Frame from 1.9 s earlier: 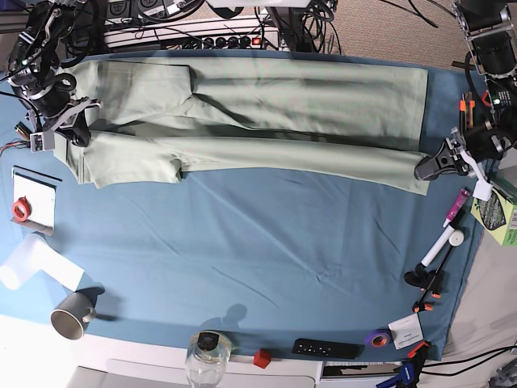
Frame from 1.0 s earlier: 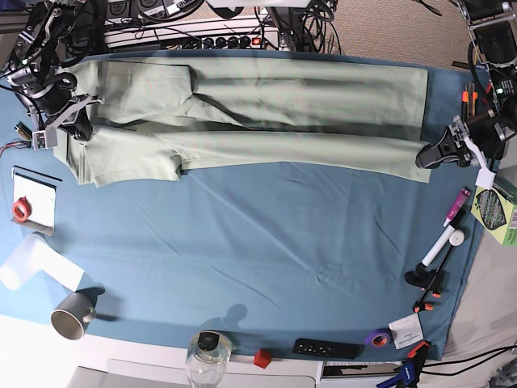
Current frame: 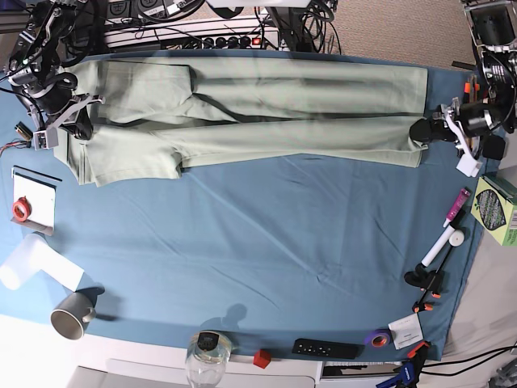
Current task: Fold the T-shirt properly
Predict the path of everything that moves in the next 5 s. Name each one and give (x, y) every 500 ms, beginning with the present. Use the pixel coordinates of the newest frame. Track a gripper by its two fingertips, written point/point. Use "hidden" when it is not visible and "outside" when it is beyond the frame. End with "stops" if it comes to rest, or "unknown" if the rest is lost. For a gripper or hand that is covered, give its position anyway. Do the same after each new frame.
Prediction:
robot's left gripper: (415, 141)/(414, 141) (413, 143)/(406, 141) (413, 152)/(404, 148) (460, 201)/(448, 196) (467, 200)/(455, 196) (467, 200)/(455, 196) (467, 200)/(455, 196) (467, 200)/(455, 196) (467, 200)/(455, 196) (459, 164)/(443, 158) (444, 131)/(429, 131)
robot's right gripper: (92, 130)/(91, 130) (95, 130)/(87, 131) (73, 146)/(60, 147) (83, 179)/(71, 176) (96, 171)/(86, 167) (122, 173)/(111, 171) (124, 180)/(124, 180) (133, 132)/(132, 133) (137, 97)/(136, 98) (106, 124)/(88, 126) (69, 153)/(52, 150)

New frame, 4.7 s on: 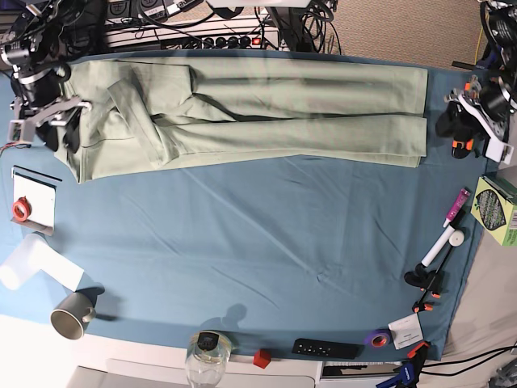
pale green polo T-shirt: (238, 114) (238, 114) (238, 114) (238, 114) (230, 113) (202, 113) (177, 113) stops
robot's left gripper: (457, 143)/(440, 139) (441, 129)/(427, 131) (411, 131)/(399, 133) (399, 128)/(393, 128) (385, 126)/(383, 126) (283, 112)/(281, 110) (209, 122)/(207, 120) (207, 135)/(206, 133) (197, 138)/(185, 122) (167, 107)/(162, 88) (223, 145)/(222, 144)
robot's right gripper: (82, 143)/(64, 142) (69, 153)/(52, 150) stops

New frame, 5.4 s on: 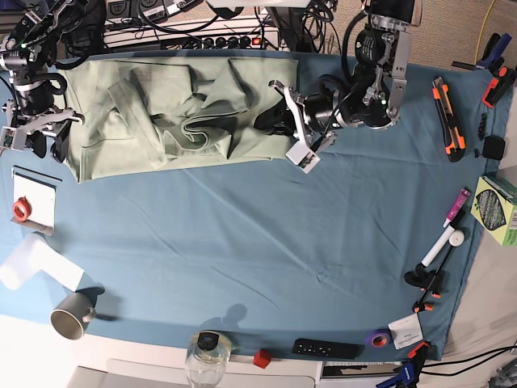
robot's left gripper: (258, 131)/(258, 131) (246, 118)/(246, 117) (185, 53)/(185, 52) (248, 131)/(247, 131) (234, 138)/(234, 138) (211, 138)/(210, 137) (203, 158)/(202, 157) (207, 167)/(201, 161) (211, 170)/(197, 156) stops
robot's right gripper: (68, 153)/(51, 149) (67, 153)/(50, 150) (67, 153)/(50, 150) (67, 153)/(50, 150) (67, 154)/(50, 151) (66, 154)/(49, 150) (66, 154)/(49, 150) (43, 140)/(24, 135) (75, 134)/(61, 127) (94, 139)/(79, 134) (102, 136)/(88, 133)

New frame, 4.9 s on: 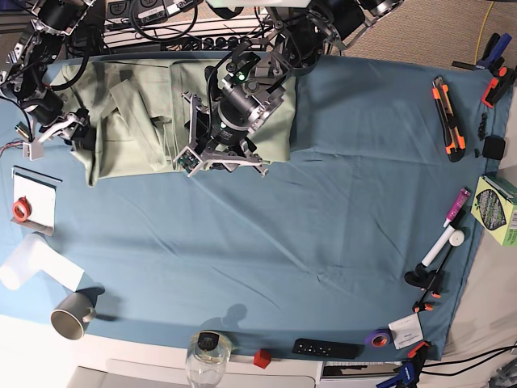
pale green polo T-shirt: (178, 116) (179, 116) (199, 119) (223, 121) (240, 121) stops
robot's left gripper: (211, 170)/(197, 156) (215, 171)/(201, 157) (251, 174)/(236, 162) (323, 183)/(307, 173) (360, 194)/(344, 186) (360, 194)/(343, 186) (390, 192)/(372, 185) (352, 151)/(335, 141) (294, 100)/(270, 81) (253, 82)/(230, 60) (249, 72)/(227, 53)
robot's right gripper: (102, 137)/(87, 133) (99, 131)/(97, 130) (117, 148)/(115, 148) (182, 146)/(180, 147) (245, 147)/(242, 148) (255, 140)/(233, 151) (207, 169)/(184, 177) (140, 180)/(117, 183) (135, 179)/(113, 183) (136, 159)/(116, 161) (135, 169)/(115, 171)

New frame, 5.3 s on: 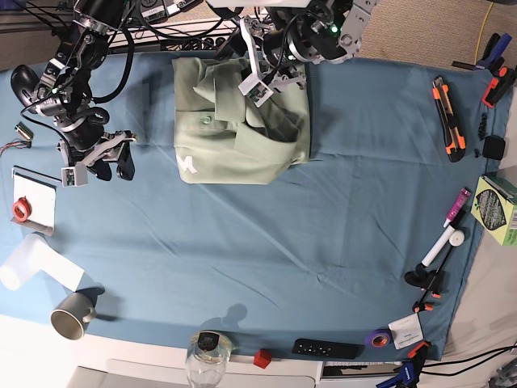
robot's left gripper: (238, 80)/(216, 62) (223, 62)/(222, 61) (261, 71)/(260, 70) (288, 78)/(286, 76) (267, 55)/(266, 54) (285, 65)/(284, 63) (303, 86)/(287, 64) (363, 106)/(340, 90) (363, 99)/(340, 84) (361, 97)/(338, 82) (322, 82)/(298, 72)
robot's right gripper: (135, 169)/(115, 171) (134, 169)/(115, 171) (134, 169)/(115, 171) (135, 169)/(115, 171) (135, 169)/(115, 171) (135, 169)/(115, 171) (135, 169)/(115, 171) (129, 184)/(110, 182) (181, 186)/(170, 182) (223, 172)/(213, 172) (218, 170)/(217, 170)

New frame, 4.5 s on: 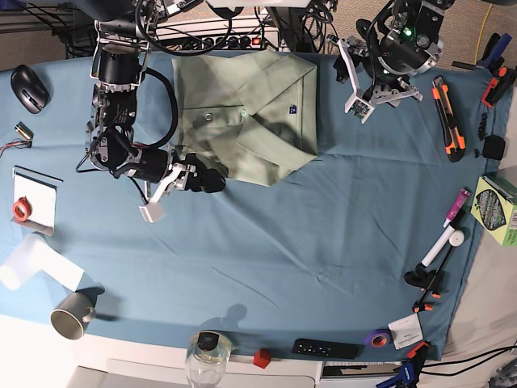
pale green polo T-shirt: (244, 116) (243, 116) (243, 118) (243, 121) (243, 125) (234, 136) (252, 145) (260, 154) (271, 166) (275, 171) (275, 171)
robot's left gripper: (362, 98)/(339, 83) (323, 82)/(299, 73) (285, 86)/(267, 79) (295, 111)/(291, 108) (287, 156)/(283, 154) (256, 167)/(254, 164) (293, 187)/(291, 183) (301, 195)/(292, 178) (328, 254)/(316, 238) (347, 238)/(339, 226) (445, 158)/(435, 147)
robot's right gripper: (224, 174)/(212, 174) (218, 170)/(217, 170) (218, 170)/(217, 170) (217, 158)/(215, 158) (194, 122)/(192, 123) (198, 120)/(196, 120) (192, 123)/(191, 123) (192, 124)/(187, 125) (188, 137)/(170, 139) (156, 148)/(137, 151) (105, 88)/(87, 88)

